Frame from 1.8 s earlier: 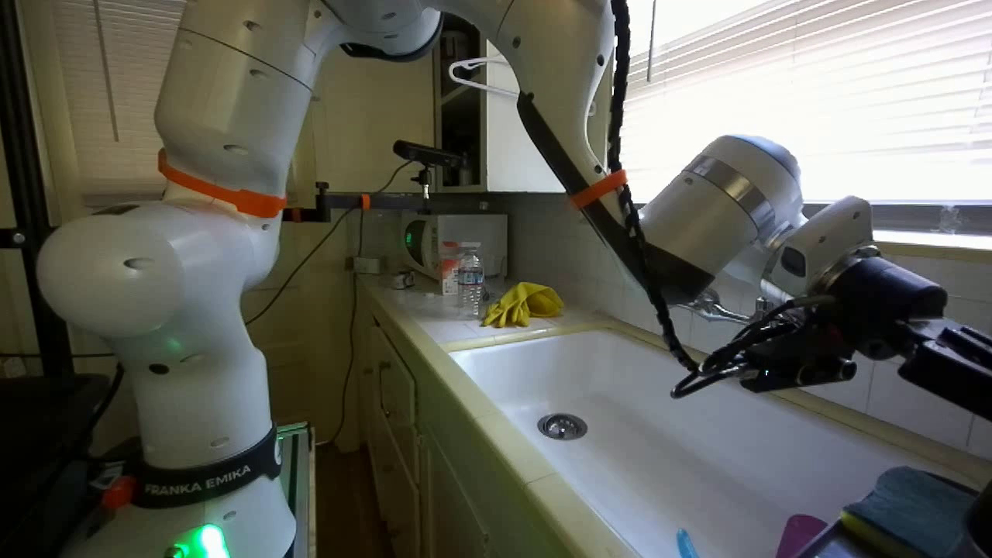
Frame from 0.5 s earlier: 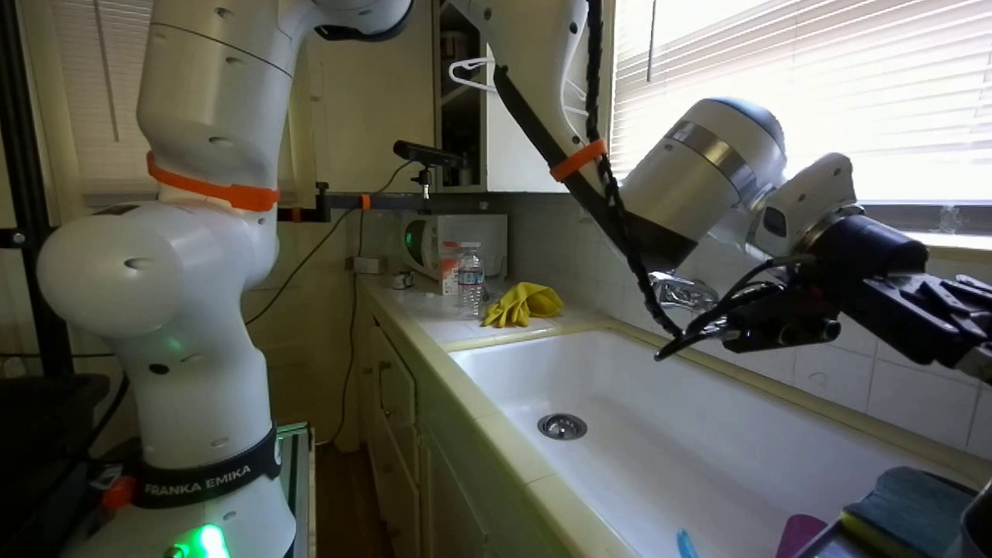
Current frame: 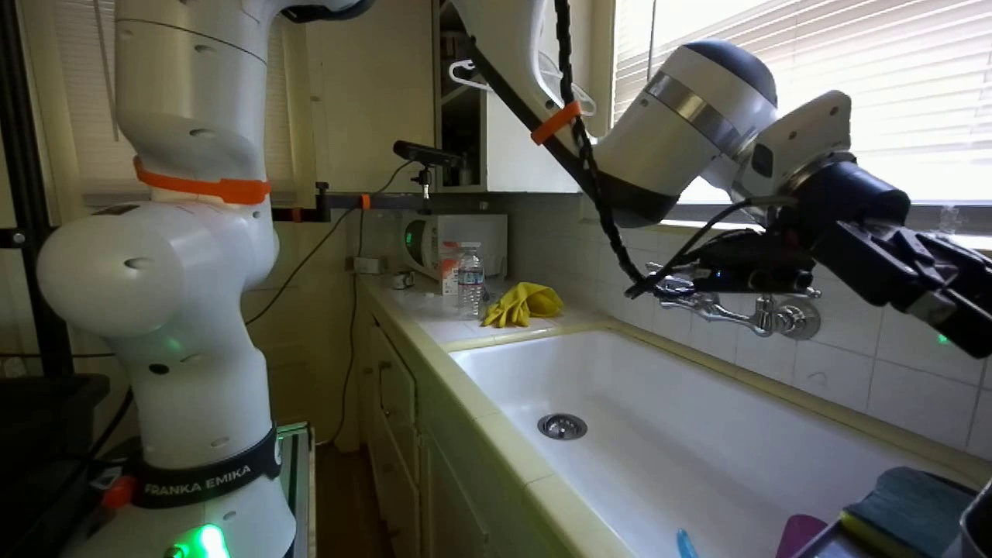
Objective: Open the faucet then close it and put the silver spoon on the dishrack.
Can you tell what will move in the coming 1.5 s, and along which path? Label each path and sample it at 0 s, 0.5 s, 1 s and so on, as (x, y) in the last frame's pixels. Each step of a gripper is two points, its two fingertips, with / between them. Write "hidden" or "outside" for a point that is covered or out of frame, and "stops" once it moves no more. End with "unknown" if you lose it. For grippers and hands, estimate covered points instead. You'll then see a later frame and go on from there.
gripper: outside outside outside/(942, 303) (942, 291)/(848, 306)

